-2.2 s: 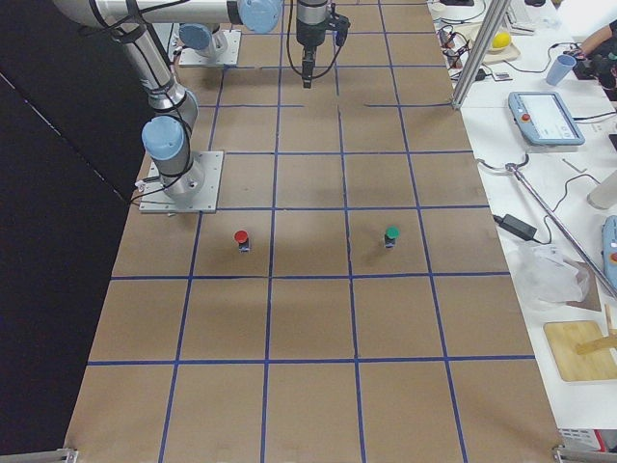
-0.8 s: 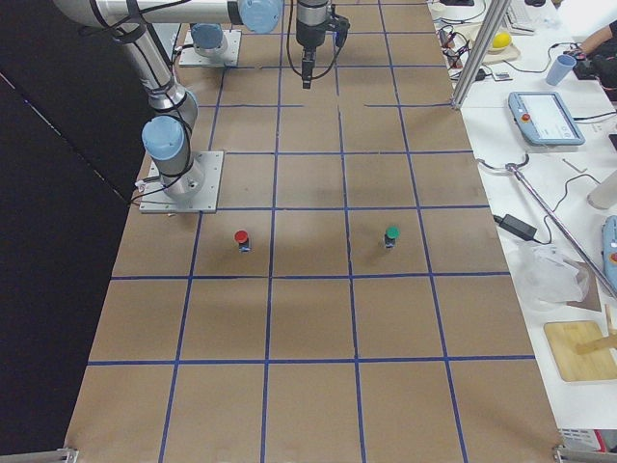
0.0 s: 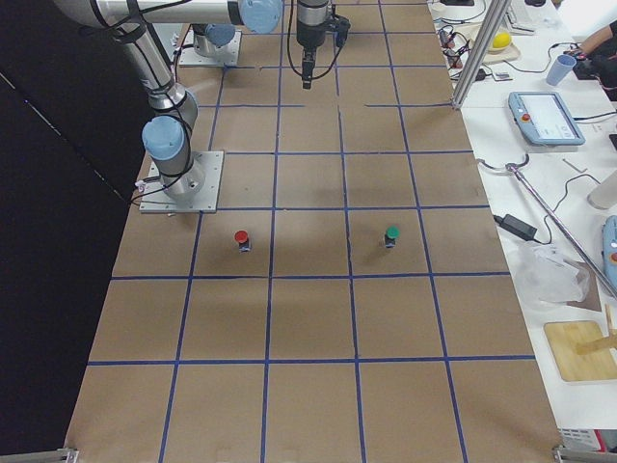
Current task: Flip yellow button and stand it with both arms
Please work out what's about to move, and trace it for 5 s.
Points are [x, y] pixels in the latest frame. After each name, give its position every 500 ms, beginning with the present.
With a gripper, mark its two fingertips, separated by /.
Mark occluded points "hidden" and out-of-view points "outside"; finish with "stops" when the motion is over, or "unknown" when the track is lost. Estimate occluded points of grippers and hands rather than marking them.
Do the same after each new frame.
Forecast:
robot's left gripper: outside [326, 3]/[316, 9] [326, 9]/[315, 15] [325, 11]/[315, 17] [325, 12]/[315, 17] [323, 13]/[318, 16] [329, 5]/[323, 7] [342, 6]/[337, 7] [342, 11]/[338, 8] outside outside
robot's right gripper: [310, 70]/[307, 89] [310, 69]/[306, 89] [310, 70]/[306, 89] [310, 70]/[306, 89] [310, 70]/[307, 89] [310, 70]/[307, 89] [311, 70]/[306, 89] [313, 75]/[306, 95] [328, 58]/[313, 80] [350, 24]/[326, 45] [361, 1]/[333, 18]

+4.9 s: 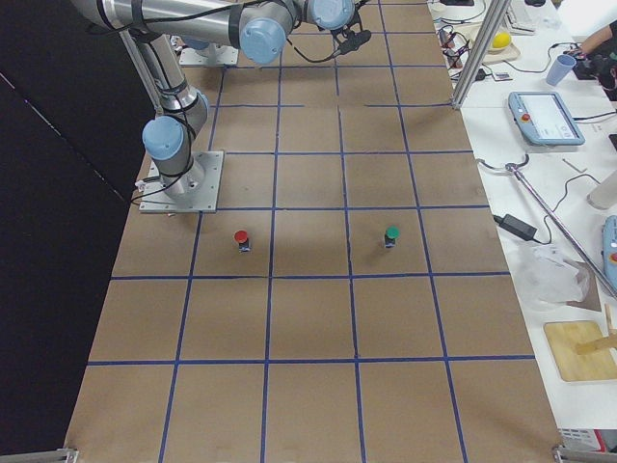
robot's left gripper: outside outside outside outside outside outside outside outside [343, 9]/[343, 3] [343, 4]/[340, 11] outside/[340, 7]
robot's right gripper: [360, 6]/[332, 22] outside/[330, 9] outside/[327, 5] outside/[325, 2] outside outside outside [366, 13]/[354, 21] [356, 71]/[347, 82] [337, 138]/[329, 146] [340, 190]/[331, 195]

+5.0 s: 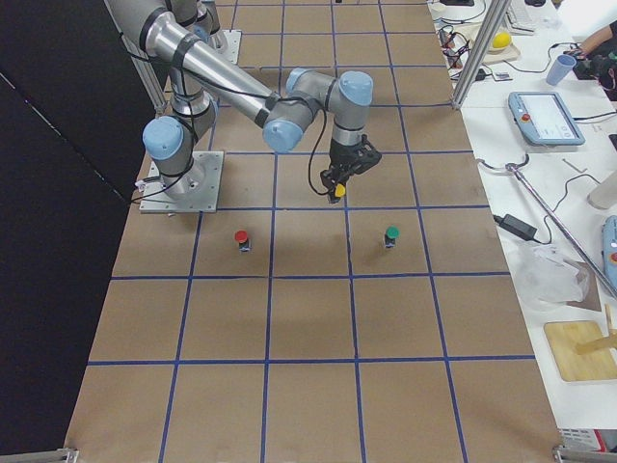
yellow push button: [336, 194] [336, 223] [332, 228] [326, 230] [323, 232] [321, 233] stops
robot's right gripper: [340, 191]/[331, 196] [341, 224]/[332, 228] [331, 227]/[321, 231] [327, 230]/[317, 233] [326, 232]/[317, 235] [326, 232]/[315, 236] [331, 227]/[311, 234] [337, 211]/[318, 221] [340, 155]/[323, 171] [342, 88]/[332, 107] [315, 64]/[310, 82]

